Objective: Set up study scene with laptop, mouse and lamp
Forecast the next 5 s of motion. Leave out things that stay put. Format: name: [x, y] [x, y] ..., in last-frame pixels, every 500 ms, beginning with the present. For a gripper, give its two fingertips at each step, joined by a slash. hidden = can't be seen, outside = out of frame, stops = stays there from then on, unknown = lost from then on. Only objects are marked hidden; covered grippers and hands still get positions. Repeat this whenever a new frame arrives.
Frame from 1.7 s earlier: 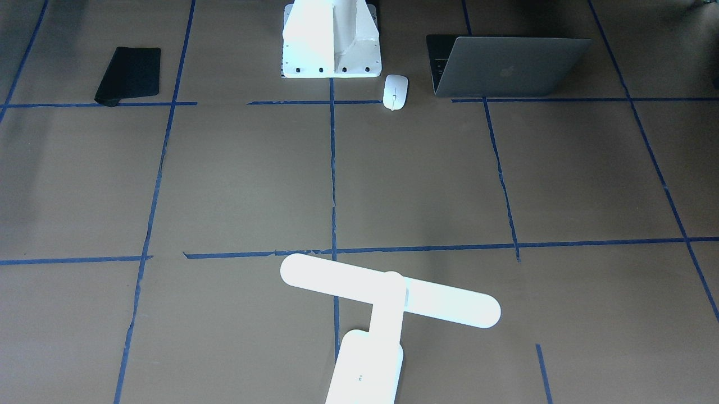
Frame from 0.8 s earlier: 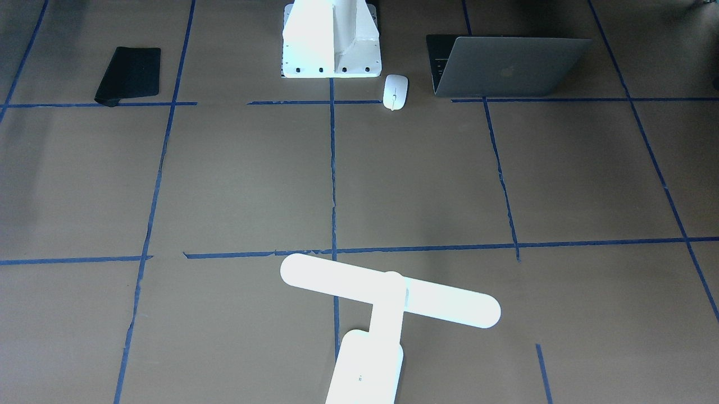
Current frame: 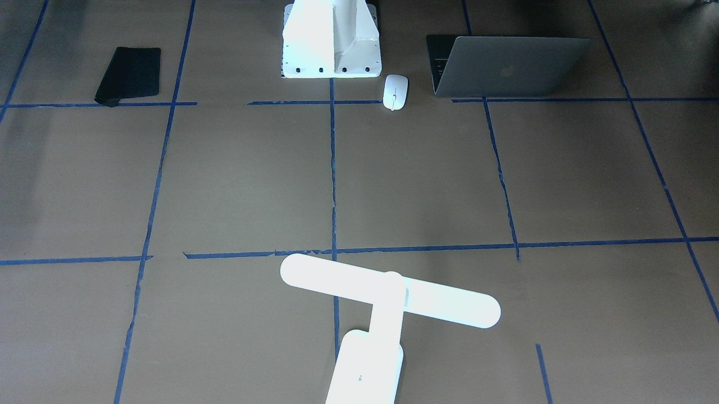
grey laptop: [502, 66] [502, 66] [502, 66] [502, 66] [502, 66] [500, 64] [498, 61] [497, 65] [499, 90] [500, 115] [486, 148]
robot's left gripper: outside [686, 132]/[644, 107] [600, 102]/[573, 67] [537, 56]/[522, 17] [523, 58]/[511, 23] [524, 61]/[513, 28] [518, 56]/[513, 40] [515, 51]/[514, 48] [536, 60]/[535, 58] [526, 83]/[526, 81] [493, 140]/[492, 137]

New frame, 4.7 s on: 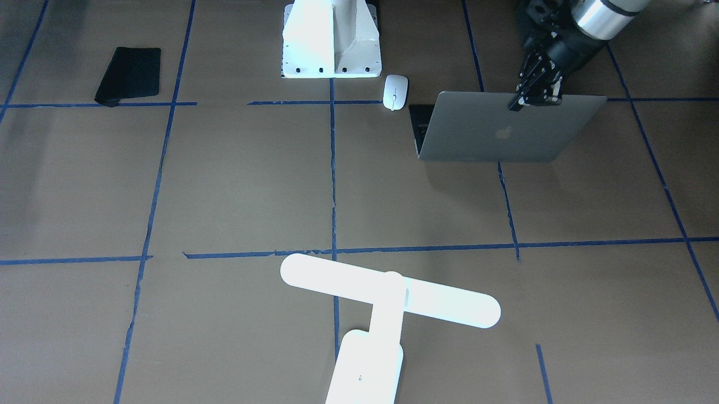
grey laptop: [501, 127] [470, 169] [440, 210] [416, 240] [407, 239] stops
robot's left gripper: [512, 108]/[511, 106] [472, 165]/[472, 163] [436, 216]/[435, 213] [419, 255]/[419, 252] [419, 265]/[417, 255] [445, 250]/[438, 226] [531, 214]/[507, 172] [617, 205]/[580, 166] [690, 198]/[644, 168] outside outside

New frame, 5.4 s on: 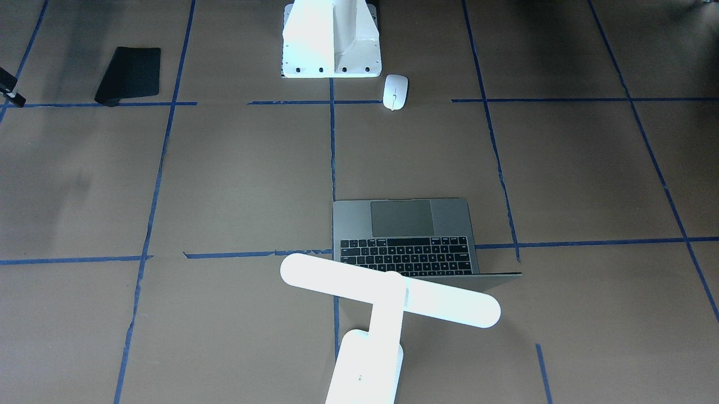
black mouse pad: [131, 74] [131, 74] [131, 74] [131, 74] [131, 74] [138, 81] [148, 92] [158, 103] [188, 137] [233, 191] [272, 237]
robot's right gripper: [23, 103]/outside [50, 89]/[13, 93] [92, 92]/[57, 93] [118, 86]/[85, 86] [114, 84]/[82, 84] [118, 89]/[101, 89] [113, 89]/[113, 89] [129, 99]/[129, 99] [158, 156]/[157, 156] [214, 213]/[214, 213] [246, 254]/[245, 254]

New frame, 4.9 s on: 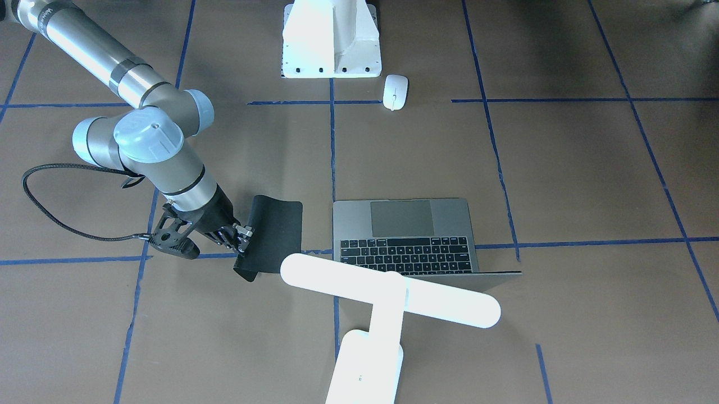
black mouse pad: [271, 236] [278, 245] [279, 250] stops
robot's left gripper: outside outside outside outside/[708, 131] [679, 141]/[636, 127] [592, 118]/[554, 103] [502, 108]/[466, 99] [441, 91]/[407, 83] [422, 84]/[390, 75] [415, 83]/[383, 76] [410, 87]/[378, 80]
robot's right gripper: [244, 250]/[243, 250] [254, 264]/[254, 264] [262, 267]/[242, 262] [229, 260]/[188, 256] [116, 243]/[67, 248] outside outside outside outside stops

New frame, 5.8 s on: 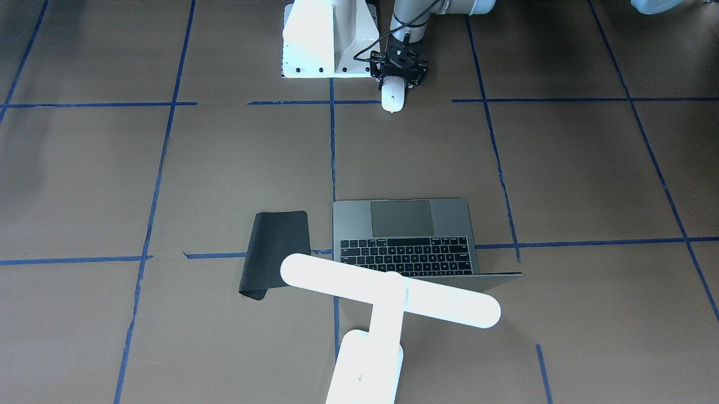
white computer mouse: [393, 94] [372, 110] [351, 125] [310, 173] [269, 221] [267, 230] [268, 236] stops
robot's left gripper: [402, 94]/[381, 90] [395, 98]/[373, 93] [364, 125]/[339, 120] [310, 174]/[282, 172] [281, 217]/[253, 216] [279, 229]/[250, 229] [278, 227]/[236, 226] [285, 206]/[241, 204] [367, 159]/[324, 154] [456, 145]/[415, 135] [549, 146]/[506, 133]

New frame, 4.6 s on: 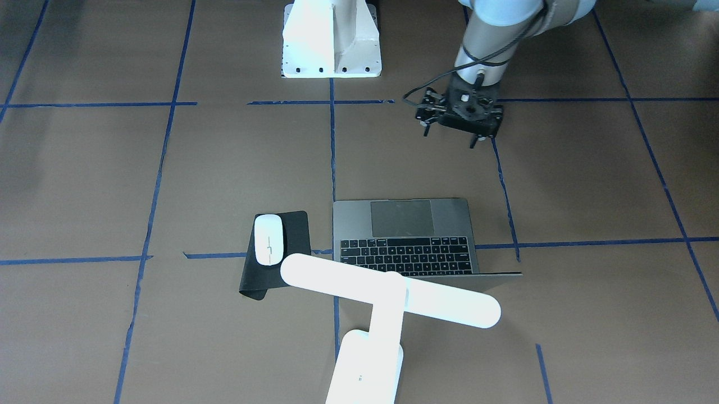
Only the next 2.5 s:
robot's left gripper: [469, 145]/[427, 135] [566, 146]/[523, 132] [694, 132]/[646, 120] outside outside outside

